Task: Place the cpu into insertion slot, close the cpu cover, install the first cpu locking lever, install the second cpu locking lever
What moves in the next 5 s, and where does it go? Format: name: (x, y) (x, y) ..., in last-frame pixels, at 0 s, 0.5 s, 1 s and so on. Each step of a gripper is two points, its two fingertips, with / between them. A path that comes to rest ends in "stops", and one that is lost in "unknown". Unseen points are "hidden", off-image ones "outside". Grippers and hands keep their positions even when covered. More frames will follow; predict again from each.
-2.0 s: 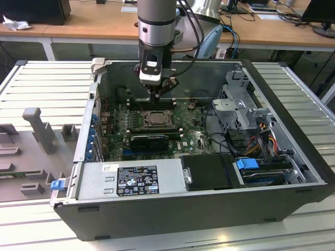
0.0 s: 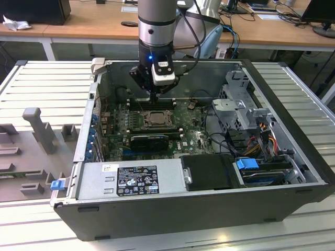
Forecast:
first metal CPU locking lever: (139, 105) (139, 105) (139, 105) (139, 105) (139, 105) (139, 105) (139, 105) (139, 105) (141, 104) (143, 104) (148, 104)
gripper: (154, 103)/(154, 103) (154, 103)/(154, 103) (153, 103)/(153, 103) (153, 103)/(153, 103) (149, 103)/(149, 103) (141, 103)/(141, 103) (135, 103)/(135, 103) (131, 102)/(130, 102) (130, 99)/(130, 99) (139, 98)/(139, 98) (148, 99)/(148, 99)

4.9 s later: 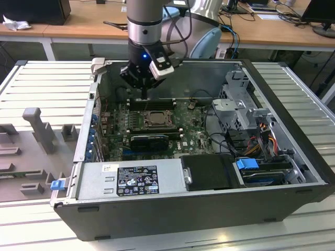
first metal CPU locking lever: (147, 104) (152, 105) (154, 106) (154, 106) (154, 106) (154, 106) (155, 107) (155, 108) (155, 109) stops
gripper: (146, 99)/(146, 99) (154, 100)/(154, 100) (155, 101)/(155, 101) (155, 103)/(155, 103) (157, 103)/(156, 103) (158, 102)/(157, 102) (158, 103)/(158, 103) (159, 104)/(159, 104) (161, 107)/(161, 107) stops

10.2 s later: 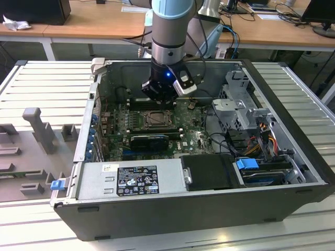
gripper: (162, 109)/(162, 109) (163, 110)/(162, 110) (163, 112)/(163, 112) (163, 113)/(163, 113) (163, 113)/(163, 113) (163, 113)/(163, 113) (163, 113)/(163, 113) (164, 112)/(164, 112) (164, 114)/(164, 114) (164, 114)/(164, 114) (165, 117)/(165, 117)

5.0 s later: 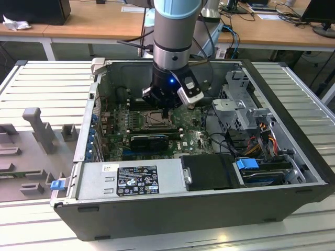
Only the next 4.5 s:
gripper: (165, 117)/(165, 117) (165, 119)/(165, 119) (165, 120)/(165, 120) (162, 119)/(162, 119) (159, 120)/(159, 120) (159, 121)/(158, 121) (159, 121)/(158, 121) (158, 122)/(158, 122) (153, 124)/(153, 124) (152, 124)/(152, 124)

